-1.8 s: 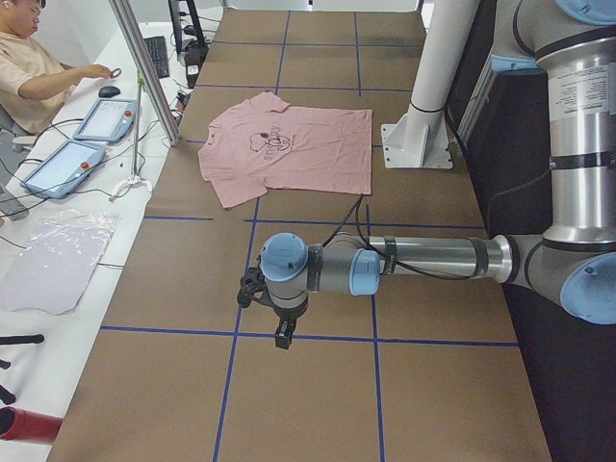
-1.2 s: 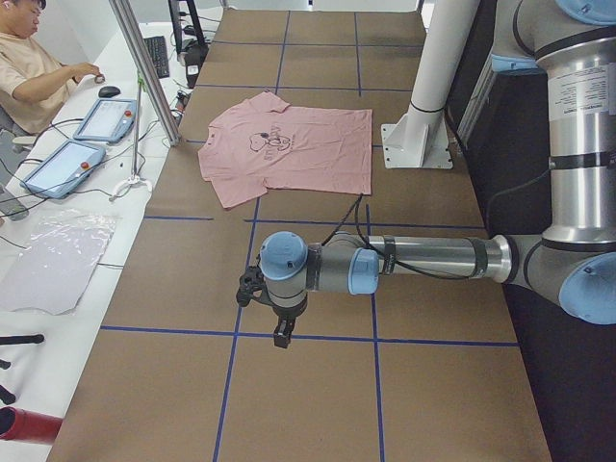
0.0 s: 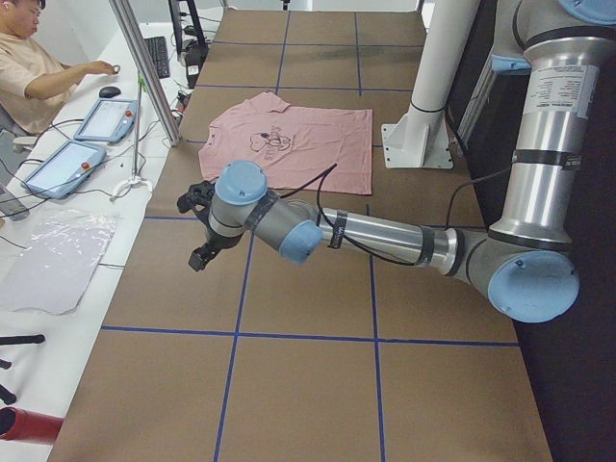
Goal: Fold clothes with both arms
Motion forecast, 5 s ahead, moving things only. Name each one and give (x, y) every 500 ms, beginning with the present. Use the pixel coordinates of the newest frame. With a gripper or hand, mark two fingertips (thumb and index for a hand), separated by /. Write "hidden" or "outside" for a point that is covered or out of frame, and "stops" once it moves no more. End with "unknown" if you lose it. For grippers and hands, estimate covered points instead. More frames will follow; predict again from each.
robot's left gripper: (195, 260)/(223, 238) (189, 222)/(214, 202) (199, 211)/(225, 194) stops
robot's right gripper: (284, 12)/(280, 3) (271, 22)/(269, 14) (260, 53)/(263, 45) (259, 78)/(261, 72) (262, 90)/(264, 84) (265, 94)/(267, 88) (266, 95)/(268, 90) (267, 94)/(267, 93) (265, 89)/(265, 89) (258, 99)/(259, 99) (253, 109)/(253, 109)

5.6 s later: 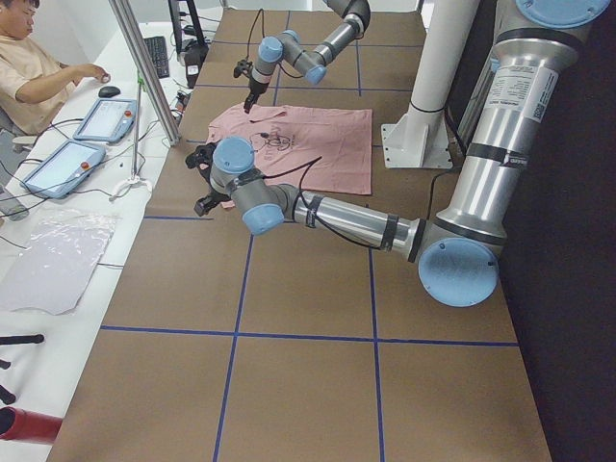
human hand on the left: (99, 78)/(106, 77) (92, 73)/(99, 73) (85, 67)/(92, 70) (80, 64)/(87, 67) outside outside (46, 126)/(52, 128) (45, 131)/(51, 134) (44, 136)/(50, 140) outside outside
robot's left gripper: (206, 211)/(231, 194) (218, 198)/(236, 179) (219, 193)/(227, 180) (220, 204)/(225, 193) (222, 208)/(227, 200) (224, 209)/(227, 201) (226, 209)/(229, 203) (228, 203)/(228, 203) (231, 180)/(232, 180) (249, 154)/(249, 154) (245, 157)/(247, 152)
robot's right gripper: (247, 113)/(254, 104) (247, 93)/(251, 81) (255, 70)/(256, 61) (257, 66)/(258, 58) stops

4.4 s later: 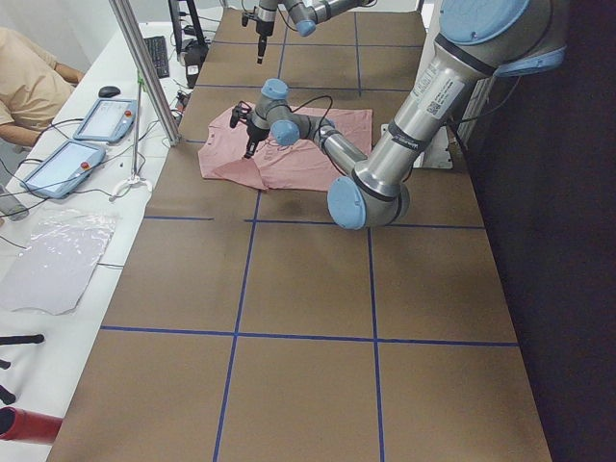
robot's left gripper: (246, 159)/(246, 158) (247, 156)/(247, 155) (253, 149)/(259, 137) (285, 147)/(293, 130) (323, 160)/(328, 141) (354, 185)/(355, 170) (365, 192)/(365, 180) (366, 195)/(366, 185) stops
robot's right gripper: (259, 65)/(261, 57) (259, 65)/(260, 57) (265, 68)/(268, 61) (308, 81)/(312, 74) (347, 94)/(351, 87) (355, 98)/(359, 91) stops

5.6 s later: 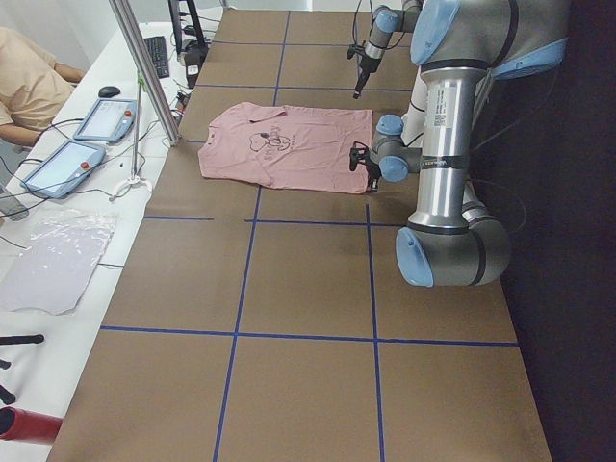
pink t-shirt: (288, 146) (288, 146) (288, 146) (288, 146) (288, 146) (288, 146) (291, 144) (297, 140) (303, 136) (296, 140) (290, 144)
robot's left gripper: (368, 192)/(368, 192) (368, 191)/(368, 191) (368, 189)/(368, 189) (368, 187)/(368, 187) (368, 187)/(368, 186) (368, 186)/(368, 186) (368, 182)/(368, 182) (376, 152)/(376, 151) (375, 110)/(375, 110) (347, 117)/(347, 117) (310, 129)/(310, 129)
robot's right gripper: (355, 99)/(359, 91) (361, 103)/(366, 96) (368, 109)/(373, 104) (370, 114)/(374, 109) (369, 114)/(372, 110) (367, 113)/(369, 110) (365, 110)/(365, 109) (368, 86)/(368, 86) (373, 56)/(373, 56) (349, 60)/(350, 60) (312, 65)/(312, 65)

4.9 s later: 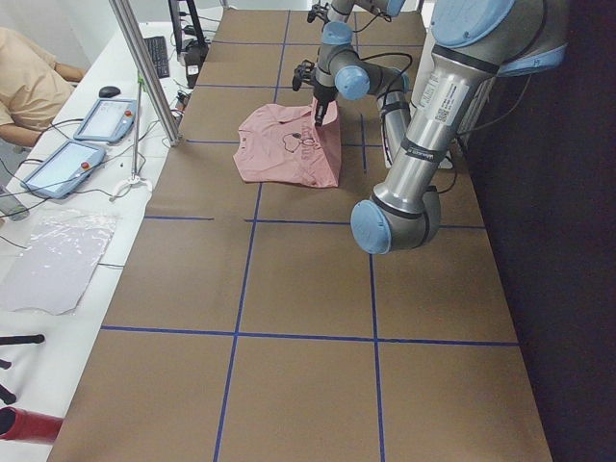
pink t-shirt: (291, 143) (285, 145) (282, 145) (280, 145) stops
human hand on the left: outside (50, 104)/(59, 111) (31, 72)/(38, 73) (11, 38)/(16, 32) (2, 20)/(6, 12) (1, 14)/(3, 6) (1, 16)/(3, 7) (2, 20)/(4, 12) (2, 24)/(4, 17) (6, 27)/(9, 20) (17, 31)/(21, 25)
robot's left gripper: (318, 126)/(318, 126) (275, 144)/(276, 144) (254, 159)/(254, 159) (243, 173)/(243, 173) (241, 177)/(248, 167) (263, 180)/(273, 164) (304, 186)/(307, 174) (315, 187)/(317, 177) (316, 187)/(317, 180) stops
robot's right gripper: (318, 63)/(319, 63) (289, 76)/(289, 76) (273, 87)/(273, 87) (264, 97)/(264, 97) (258, 101)/(262, 96) (264, 91)/(269, 80) (267, 87)/(272, 77) stops

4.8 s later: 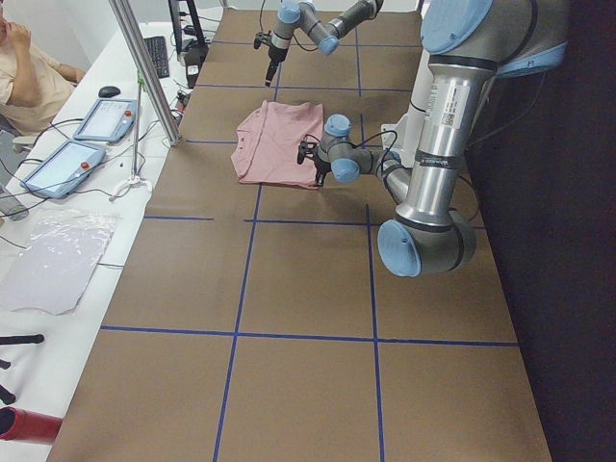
pink t-shirt: (279, 145) (275, 150) (270, 154) (266, 159) (249, 167) (243, 170) stops
human hand on the left: (9, 29)/(12, 22) (28, 34)/(33, 30) (48, 40)/(54, 37) (67, 45)/(75, 44) (71, 57)/(79, 60) (70, 60)/(77, 63) (65, 58)/(73, 60) (69, 59)/(78, 62) (73, 61)/(82, 64) stops
human hand on the right: outside outside outside (75, 71)/(80, 80) (71, 61)/(78, 67) (72, 63)/(77, 69) (76, 70)/(77, 80) (76, 66)/(80, 74) (77, 61)/(83, 68) (77, 58)/(86, 64) (77, 58)/(86, 64)
robot's left gripper: (316, 186)/(317, 183) (316, 185)/(316, 184) (287, 196)/(287, 196) (232, 201)/(232, 201) (189, 207)/(190, 206) (188, 202)/(199, 193) (190, 200)/(205, 186) stops
robot's right gripper: (267, 87)/(272, 76) (267, 87)/(272, 76) (268, 87)/(272, 76) (268, 87)/(272, 76) (267, 87)/(272, 77) (266, 98)/(273, 89) (266, 122)/(274, 114) (276, 131)/(282, 122) (278, 134)/(283, 126) (279, 136)/(284, 129) (279, 137)/(282, 132)

